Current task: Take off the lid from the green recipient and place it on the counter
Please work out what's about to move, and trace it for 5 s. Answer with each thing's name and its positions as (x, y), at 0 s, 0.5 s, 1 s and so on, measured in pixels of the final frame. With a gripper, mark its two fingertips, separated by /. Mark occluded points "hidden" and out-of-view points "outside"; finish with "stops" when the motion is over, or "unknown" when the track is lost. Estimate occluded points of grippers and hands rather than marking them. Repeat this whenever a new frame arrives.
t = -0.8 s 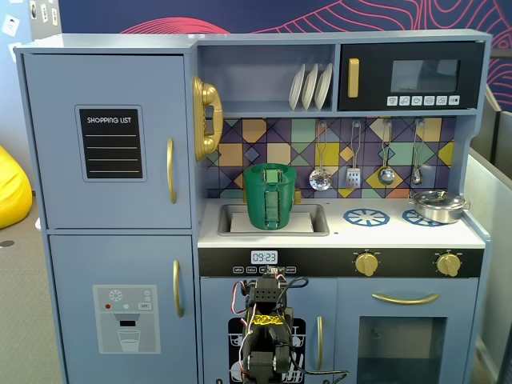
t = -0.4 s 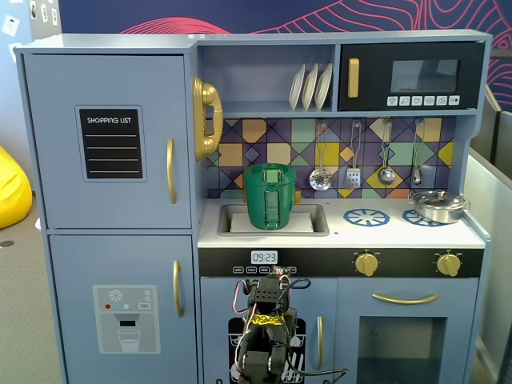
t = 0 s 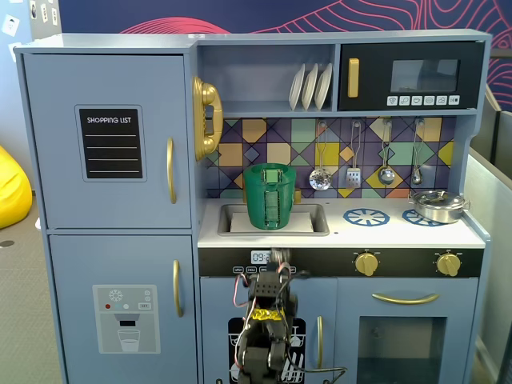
green lid: (270, 174) (270, 174) (270, 174) (270, 174) (269, 172) (302, 163) (340, 169) (353, 198) (363, 222) stops
black robot gripper: (274, 293)/(287, 294) (270, 251)/(286, 252) (266, 209)/(285, 210) (263, 176)/(284, 176) (263, 174)/(280, 174) (291, 167)/(306, 164) (325, 172)/(339, 169) (336, 202)/(351, 199) (345, 225)/(360, 223) (343, 225)/(362, 224) (328, 226)/(347, 228)

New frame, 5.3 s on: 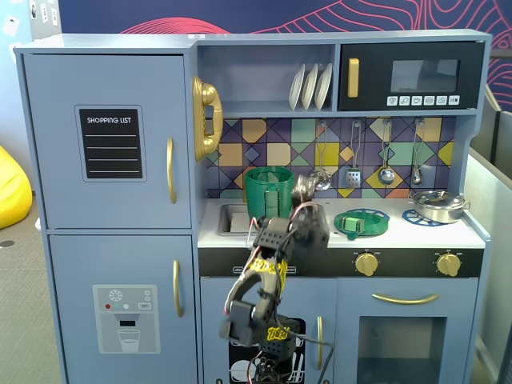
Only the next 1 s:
black robot gripper: (308, 230)/(325, 234) (284, 293)/(294, 295) (274, 307)/(281, 308)

